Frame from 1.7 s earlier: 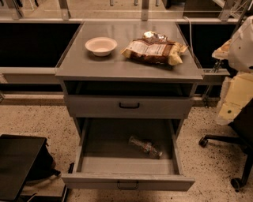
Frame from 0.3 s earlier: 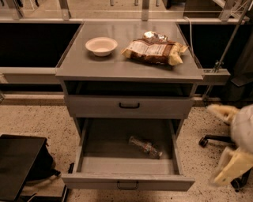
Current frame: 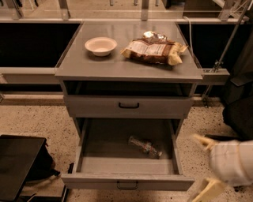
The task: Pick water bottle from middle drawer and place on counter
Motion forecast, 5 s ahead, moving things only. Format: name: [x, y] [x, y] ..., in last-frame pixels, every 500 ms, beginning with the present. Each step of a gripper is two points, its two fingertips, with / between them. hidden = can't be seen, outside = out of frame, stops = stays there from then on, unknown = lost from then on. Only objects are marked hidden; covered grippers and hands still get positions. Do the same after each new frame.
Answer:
robot gripper with yellow fingers: [193, 136]/[191, 200] [176, 153]/[176, 200] [171, 154]/[169, 200] [175, 143]/[166, 191] [183, 120]/[164, 161] [192, 112]/[172, 153] [182, 111]/[164, 151] [165, 112]/[152, 147] [158, 113]/[147, 146] [150, 117]/[138, 151] [142, 122]/[131, 155]

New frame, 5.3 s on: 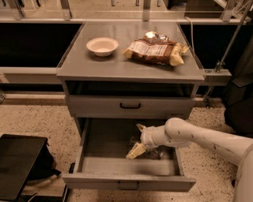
clear plastic water bottle: [145, 147] [145, 147] [145, 147] [147, 148] [148, 152] [148, 156] stops
robot gripper with yellow fingers: [137, 125]/[127, 157] [136, 132]/[126, 163] [136, 138]/[126, 168] [138, 137]/[130, 165] [135, 138]/[128, 165] [133, 138]/[127, 165] [138, 135]/[129, 162] [151, 130]/[136, 157] [149, 127]/[134, 156] [144, 129]/[131, 160] [143, 129]/[129, 161]

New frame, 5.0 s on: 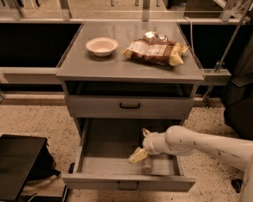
clear plastic water bottle: [147, 156] [147, 156] [147, 156] [147, 156] [147, 156] [145, 156] [138, 157] [136, 157] [134, 157] stops
robot gripper with yellow fingers: [143, 129]/[129, 161] [148, 126]/[129, 158] [151, 123]/[130, 155] [156, 129]/[136, 159] [162, 135]/[142, 162] [155, 141]/[138, 168] [149, 149]/[133, 174] [145, 153]/[133, 173] [141, 157]/[132, 172] [138, 160]/[132, 171] [138, 160]/[132, 171]

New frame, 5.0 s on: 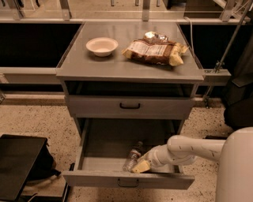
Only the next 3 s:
clear plastic water bottle: [133, 157] [133, 152] stops
gray drawer with black handle: [128, 153] [128, 148] stops
robot gripper with yellow fingers: [138, 160]/[132, 171] [139, 158]/[138, 163] [139, 158]/[139, 161] [138, 158]/[138, 161] [138, 158]/[138, 161] [146, 146]/[134, 164] [156, 134]/[130, 171]

